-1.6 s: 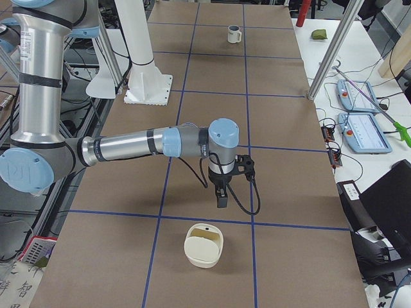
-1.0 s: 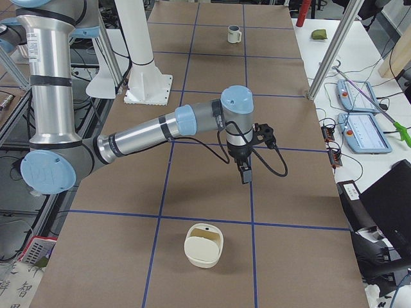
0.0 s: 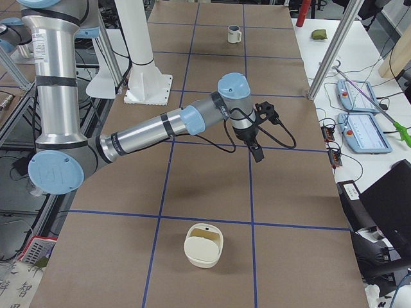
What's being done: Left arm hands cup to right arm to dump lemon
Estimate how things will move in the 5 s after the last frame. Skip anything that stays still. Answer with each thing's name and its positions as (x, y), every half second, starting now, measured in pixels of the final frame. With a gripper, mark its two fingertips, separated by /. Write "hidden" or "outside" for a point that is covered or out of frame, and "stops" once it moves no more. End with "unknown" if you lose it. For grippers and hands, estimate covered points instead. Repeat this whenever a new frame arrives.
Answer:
white mug: (234, 35) (234, 35) (234, 35) (234, 35) (234, 35) (234, 35) (234, 34) (235, 32) (244, 29) (256, 24) (266, 21)
robot's left gripper: outside/(235, 2) (237, 12)/(236, 17) (236, 20)/(235, 25) (236, 23)/(235, 28) (235, 28)/(234, 28) (234, 28)/(234, 29) (233, 30)/(233, 30) (235, 28)/(235, 28) (242, 23)/(242, 23) (253, 20)/(253, 19) (260, 19)/(261, 19)
robot's right gripper: (248, 144)/(259, 161) (246, 139)/(257, 155) (246, 139)/(257, 155) (246, 139)/(257, 155) (246, 140)/(257, 156) (246, 140)/(256, 156) (246, 141)/(256, 157) (249, 137)/(261, 152) (258, 126)/(273, 139) (265, 103)/(279, 114) (263, 78)/(277, 85)

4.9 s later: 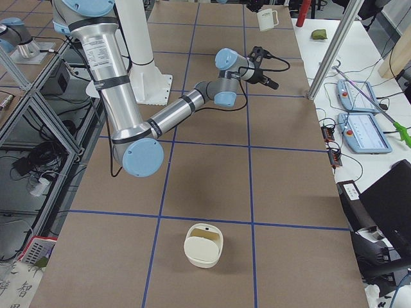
white mug: (266, 20) (263, 29) (259, 39) (256, 48) (252, 49) (249, 51) (246, 51) (244, 52) (241, 52) stops
robot's left gripper: (260, 18)/(261, 18) (256, 30)/(257, 29) (250, 39)/(251, 39) (250, 44)/(251, 43) (248, 45)/(248, 45) (244, 46)/(245, 46) (239, 47)/(240, 47) (237, 47)/(238, 47) (235, 48)/(236, 48) (235, 48)/(235, 48) (233, 47)/(238, 46)
robot's right gripper: (264, 81)/(277, 89) (258, 62)/(270, 67) (249, 56)/(260, 60) (244, 55)/(255, 56) (239, 54)/(250, 54) (238, 54)/(248, 54) (237, 55)/(248, 55) (237, 56)/(248, 55) (237, 56)/(248, 56) (237, 58)/(246, 58) (237, 59)/(246, 60)

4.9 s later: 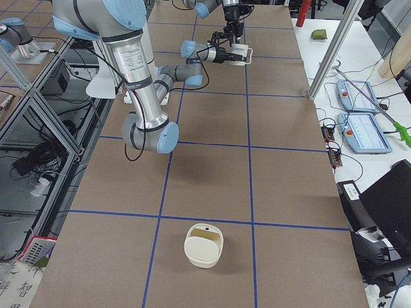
white mug: (240, 55) (245, 57) (249, 59) (253, 64) (250, 88) (247, 113) (241, 138) (224, 166) (216, 178) (211, 182) (207, 188)
robot's left gripper: (233, 48)/(237, 47) (237, 39)/(245, 37) (243, 24)/(250, 24) (242, 15)/(243, 19) (242, 5)/(238, 10) (241, 1)/(237, 6) stops
robot's right gripper: (237, 59)/(246, 60) (238, 60)/(246, 61) (242, 62)/(250, 64) (251, 66)/(259, 70) (262, 79)/(272, 86) (254, 105)/(264, 114) (236, 140)/(245, 153) (221, 164)/(227, 182) (210, 170)/(214, 191) (209, 168)/(210, 187) (209, 174)/(208, 187)

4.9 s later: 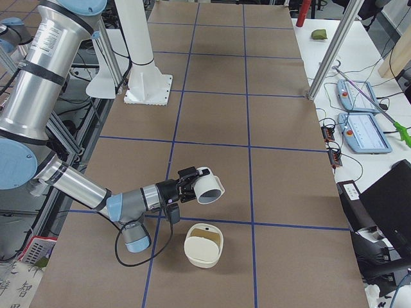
white mug: (207, 187) (207, 194) (205, 199) (203, 202) (201, 205) (202, 204) (203, 204) (204, 204) (204, 204) (205, 203) (208, 199)
robot's right gripper: (210, 172)/(209, 186) (209, 183)/(207, 192) (209, 192)/(208, 193) (204, 200)/(204, 195) (206, 200)/(206, 193) (207, 199)/(207, 192) (208, 201)/(207, 191) (208, 202)/(208, 191) (208, 202)/(207, 190) (208, 200)/(208, 192) (208, 189)/(209, 192)

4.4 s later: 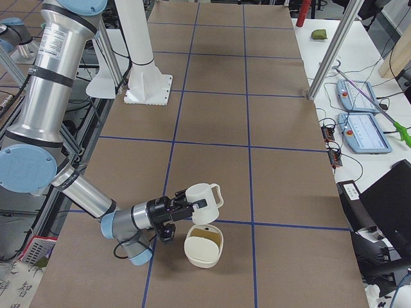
white mug: (204, 204) (207, 200) (211, 196) (213, 195) (216, 194) (218, 194) (236, 171) (258, 142) (271, 116) (269, 101) (267, 87)
robot's left gripper: (244, 0)/(239, 6) (243, 0)/(239, 6) (243, 0)/(239, 6) (243, 0)/(239, 6) (243, 0)/(239, 6) (243, 0)/(239, 6) (243, 1)/(239, 6) (243, 1)/(239, 7) (245, 8)/(242, 12) (247, 20)/(246, 24) (254, 33)/(256, 35)
robot's right gripper: (208, 201)/(208, 191) (208, 192)/(208, 192) (212, 183)/(212, 195) (217, 181)/(217, 200) (215, 188)/(218, 209) (216, 192)/(222, 210) (230, 174)/(238, 189) (254, 142)/(264, 154) (268, 114)/(278, 124) (271, 92)/(281, 100) (267, 79)/(274, 85)

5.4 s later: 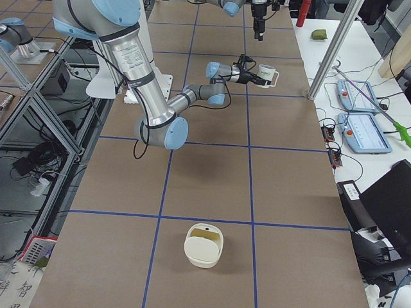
white mug: (266, 76) (260, 70) (255, 66) (254, 65) stops
robot's left gripper: (257, 40)/(260, 42) (255, 44)/(260, 45) (254, 46)/(259, 48) (252, 51)/(256, 52) (251, 54)/(253, 55) stops
robot's right gripper: (263, 79)/(270, 83) (259, 75)/(266, 76) (253, 70)/(259, 71) (253, 67)/(258, 69) (252, 66)/(258, 68) (252, 65)/(257, 68) (252, 66)/(257, 68) (251, 66)/(257, 68) (250, 67)/(256, 69) (249, 66)/(255, 69) (244, 64)/(250, 67)

